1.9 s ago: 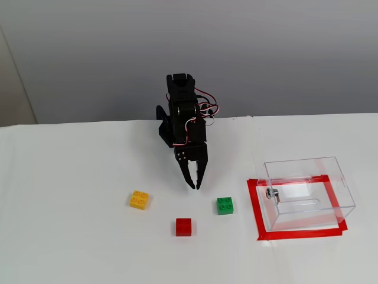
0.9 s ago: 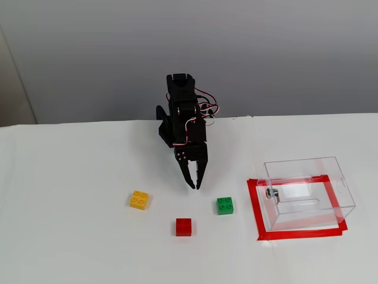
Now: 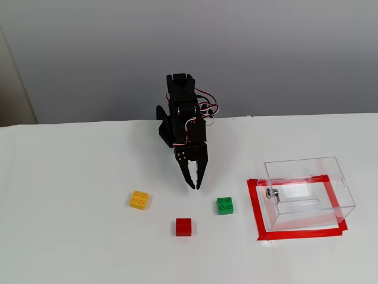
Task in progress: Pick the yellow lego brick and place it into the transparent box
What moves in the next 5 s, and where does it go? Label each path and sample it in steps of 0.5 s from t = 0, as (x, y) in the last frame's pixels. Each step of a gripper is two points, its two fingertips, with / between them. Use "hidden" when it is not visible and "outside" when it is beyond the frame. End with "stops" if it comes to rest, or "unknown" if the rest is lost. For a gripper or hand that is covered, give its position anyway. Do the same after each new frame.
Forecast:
black robot gripper: (194, 189)/(198, 189) (194, 189)/(198, 189) (194, 189)/(197, 189) (193, 187)/(197, 187) (186, 176)/(190, 176) (175, 167)/(179, 167) (158, 161)/(162, 163) (136, 161)/(152, 165) (122, 166)/(149, 171) (115, 169)/(149, 178) (112, 175)/(150, 186)

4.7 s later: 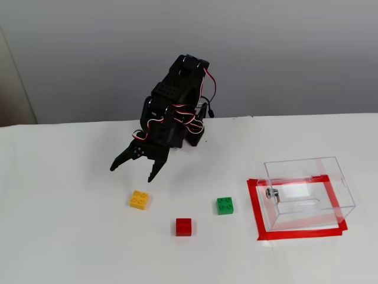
yellow lego brick: (139, 200) (139, 200) (139, 200) (139, 200) (139, 200) (139, 200) (140, 200) (143, 201) (144, 202) (153, 203) (195, 196)
black robot gripper: (112, 170)/(149, 182) (113, 178)/(150, 188) (114, 186)/(151, 195) (115, 191)/(152, 200) (116, 193)/(152, 201) (122, 195)/(152, 201) (129, 198)/(152, 201) (134, 199)/(152, 201) (135, 199)/(153, 201) (143, 201)/(162, 202) (185, 198)/(202, 193)

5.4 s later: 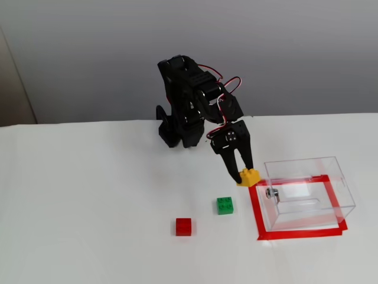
yellow lego brick: (249, 177) (280, 171) (312, 165) (317, 164) (303, 185) (282, 217) stops
black robot gripper: (240, 183)/(251, 170) (274, 178)/(281, 164) (308, 173)/(311, 158) (314, 172)/(315, 157) (312, 175)/(315, 158) (302, 180)/(307, 163) (282, 182)/(288, 170) (262, 183)/(268, 176) (239, 183)/(245, 179) (217, 184)/(222, 182) (198, 184)/(202, 184)

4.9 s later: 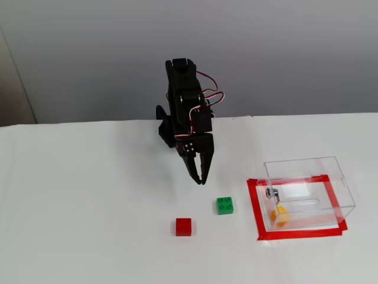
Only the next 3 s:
black robot gripper: (199, 184)/(203, 184) (193, 186)/(196, 186) (187, 190)/(191, 191) (188, 191)/(192, 191) (193, 191)/(197, 191) stops

